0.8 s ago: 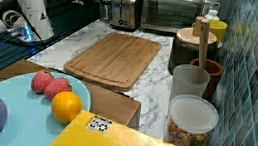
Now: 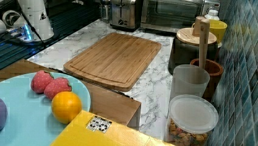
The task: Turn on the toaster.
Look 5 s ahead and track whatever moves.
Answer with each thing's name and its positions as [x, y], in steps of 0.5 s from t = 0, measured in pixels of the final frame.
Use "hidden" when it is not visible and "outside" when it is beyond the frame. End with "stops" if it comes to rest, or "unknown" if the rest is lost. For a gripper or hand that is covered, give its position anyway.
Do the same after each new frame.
toaster lever: [120, 5] [120, 5] [120, 5] [120, 5] [120, 5] [120, 5] [120, 5] [120, 8] [120, 11] [120, 15] [120, 16]

